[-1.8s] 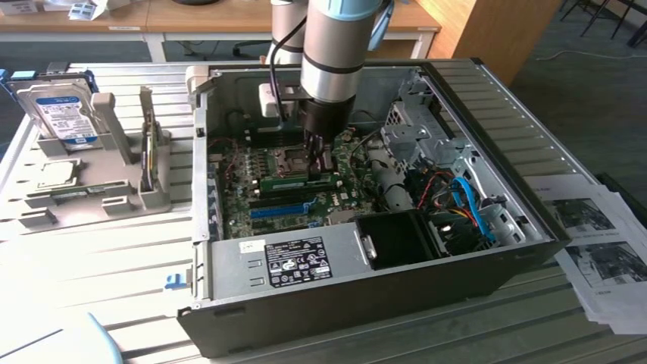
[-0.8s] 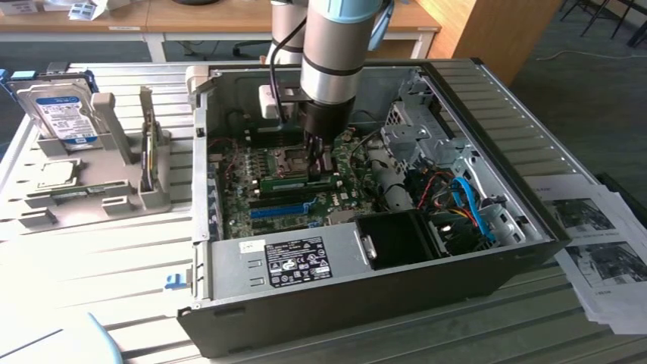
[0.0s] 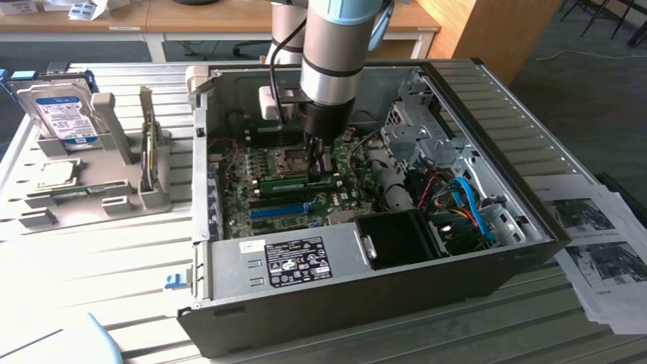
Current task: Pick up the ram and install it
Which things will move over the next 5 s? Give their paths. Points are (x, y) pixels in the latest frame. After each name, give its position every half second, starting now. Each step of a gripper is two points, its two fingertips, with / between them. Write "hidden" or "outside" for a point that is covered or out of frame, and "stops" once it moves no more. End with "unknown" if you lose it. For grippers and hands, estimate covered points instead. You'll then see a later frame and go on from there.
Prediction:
black robot gripper: (314, 182)/(313, 178) (314, 182)/(313, 178) (314, 183)/(313, 179) (314, 183)/(313, 179) (314, 183)/(313, 179) (314, 181)/(313, 177) (315, 178)/(314, 174) (315, 175)/(314, 171) (316, 171)/(315, 167) (316, 167)/(315, 163) (317, 163)/(316, 159)

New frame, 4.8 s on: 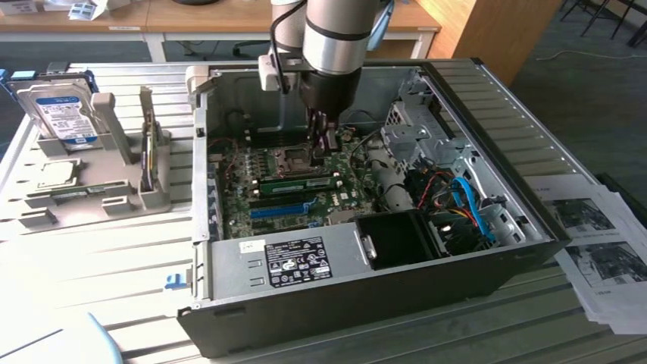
black robot gripper: (316, 165)/(315, 161) (317, 161)/(316, 157) (318, 157)/(317, 153) (318, 153)/(317, 149) (319, 150)/(318, 146) (320, 147)/(319, 143) stops

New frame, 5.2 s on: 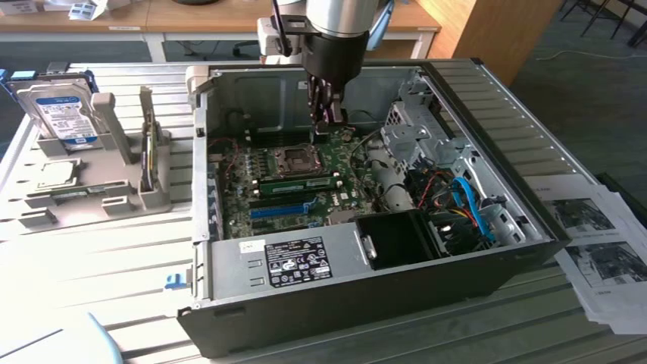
black robot gripper: (320, 144)/(319, 140) (322, 143)/(321, 139) (324, 143)/(323, 139) (328, 143)/(327, 139) (333, 142)/(332, 138) (338, 142)/(337, 138) (340, 142)/(339, 138) (340, 142)/(339, 138) (339, 144)/(338, 140) (338, 147)/(338, 143) (338, 150)/(337, 146)

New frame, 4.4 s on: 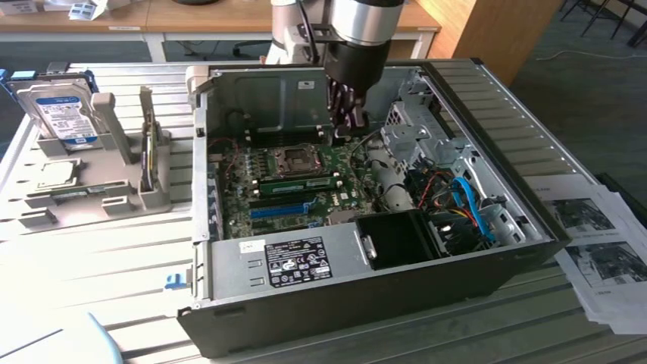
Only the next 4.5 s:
black robot gripper: (339, 147)/(338, 143) (338, 150)/(337, 145) (337, 152)/(336, 148) (336, 155)/(335, 151) (336, 157)/(335, 153) (336, 159)/(335, 155) (335, 162)/(334, 158) (335, 164)/(333, 160) (334, 167)/(333, 163) (334, 170)/(333, 166)

